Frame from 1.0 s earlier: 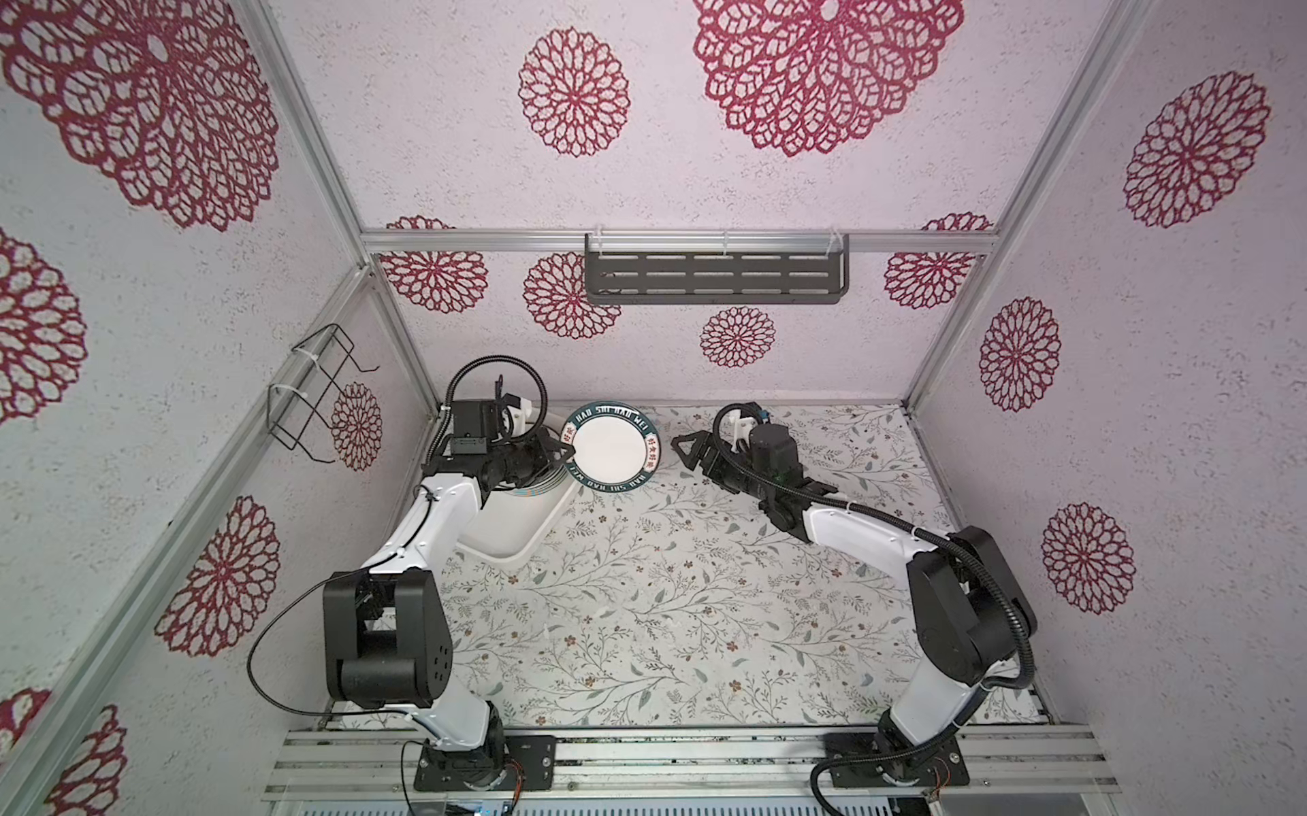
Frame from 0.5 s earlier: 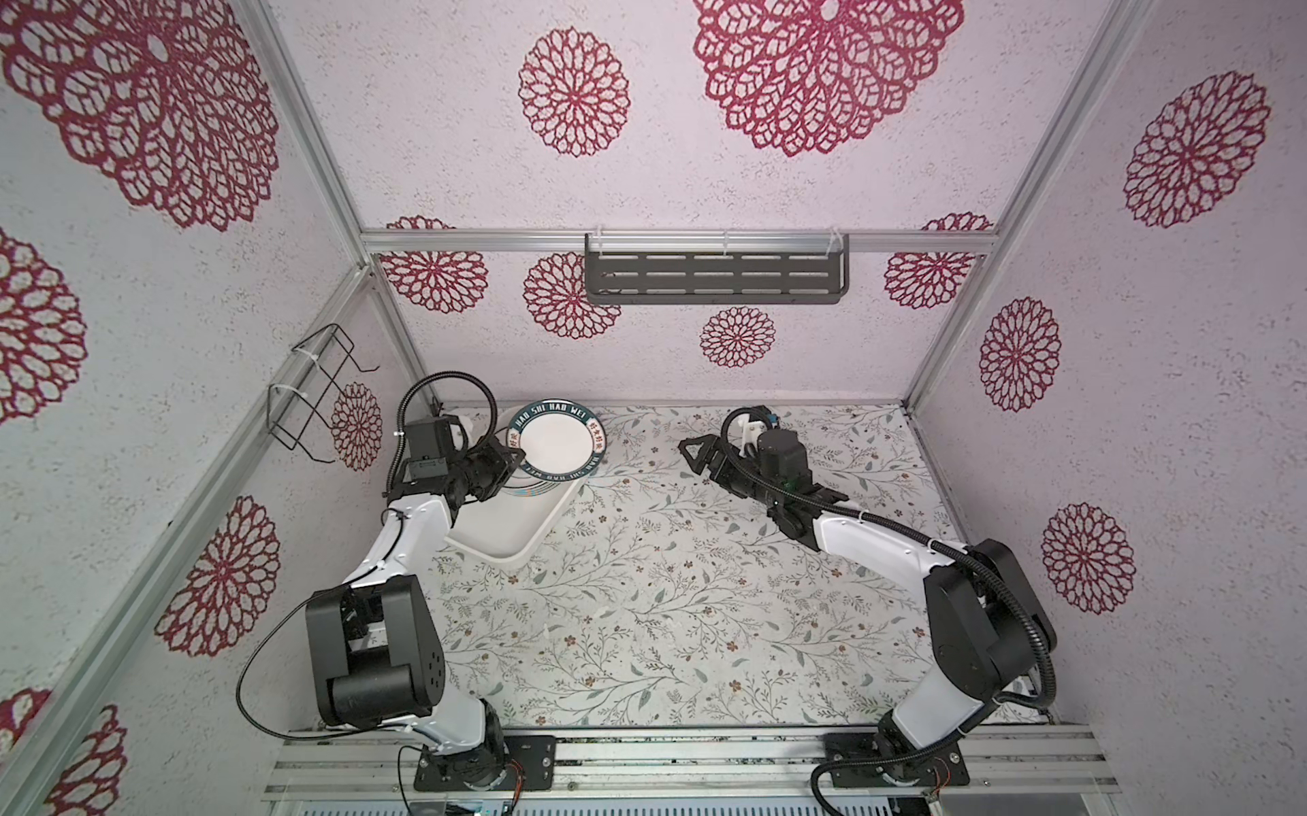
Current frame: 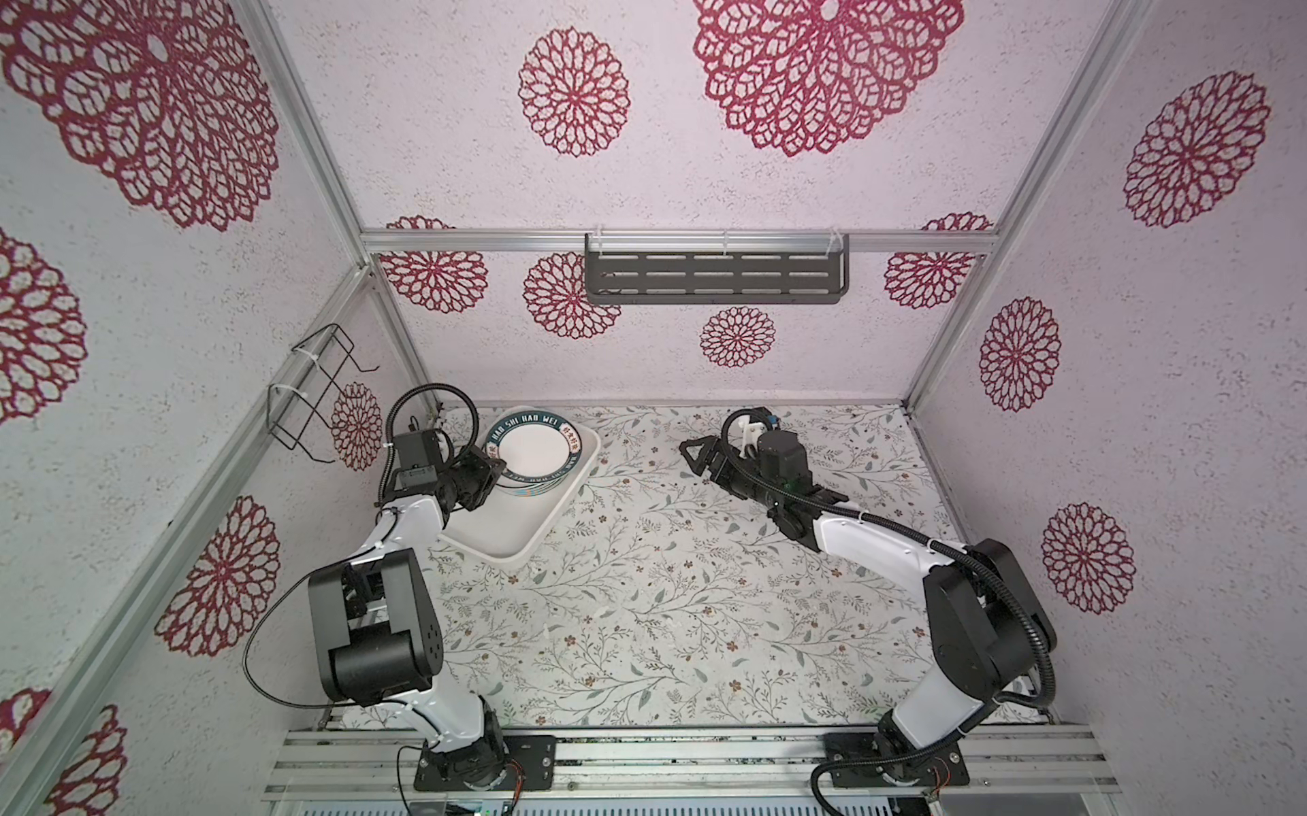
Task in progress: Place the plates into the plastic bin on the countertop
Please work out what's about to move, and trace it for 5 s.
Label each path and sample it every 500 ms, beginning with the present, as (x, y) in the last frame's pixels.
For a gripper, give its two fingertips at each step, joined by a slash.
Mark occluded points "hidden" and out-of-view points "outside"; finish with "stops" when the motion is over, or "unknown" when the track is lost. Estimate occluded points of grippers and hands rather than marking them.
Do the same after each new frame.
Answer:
robot's left gripper: (502, 465)/(503, 463) (498, 478)/(499, 476) (490, 483)/(491, 481) (488, 477)/(488, 475) (493, 469)/(494, 466) (488, 487)/(498, 463) (485, 493)/(503, 456) (487, 486)/(508, 448) (485, 476)/(510, 440) (479, 477)/(525, 453) (445, 534)/(495, 509)
robot's right gripper: (682, 446)/(712, 464) (689, 450)/(719, 469) (695, 444)/(724, 465) (713, 439)/(740, 462) (732, 438)/(761, 461) (734, 443)/(762, 467) (741, 448)/(770, 472) (748, 450)/(780, 475) (758, 455)/(792, 480) (805, 478)/(850, 505) (876, 535)/(931, 567)

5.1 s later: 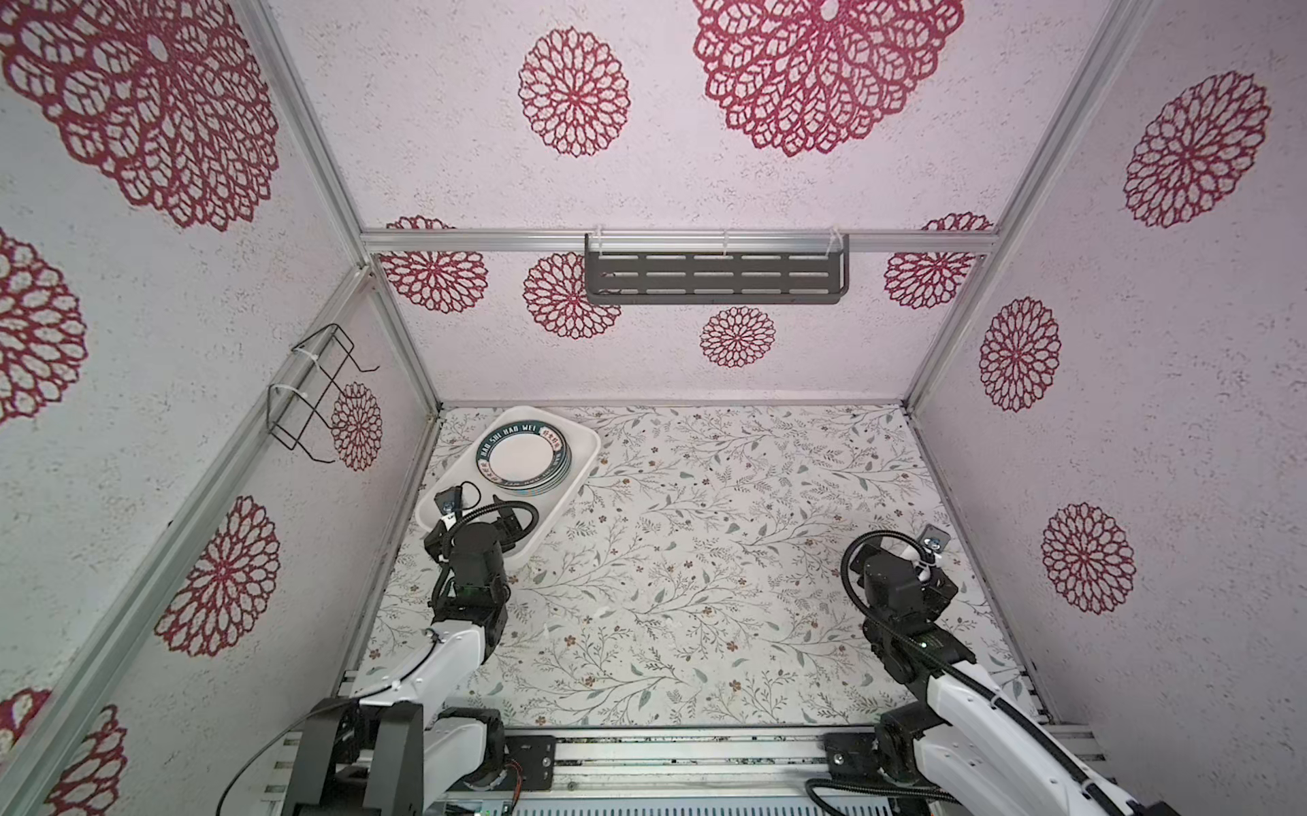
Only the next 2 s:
robot's right gripper: (878, 540)/(935, 571) (881, 538)/(937, 563) (860, 527)/(917, 542) (855, 511)/(910, 523) (853, 513)/(907, 525)

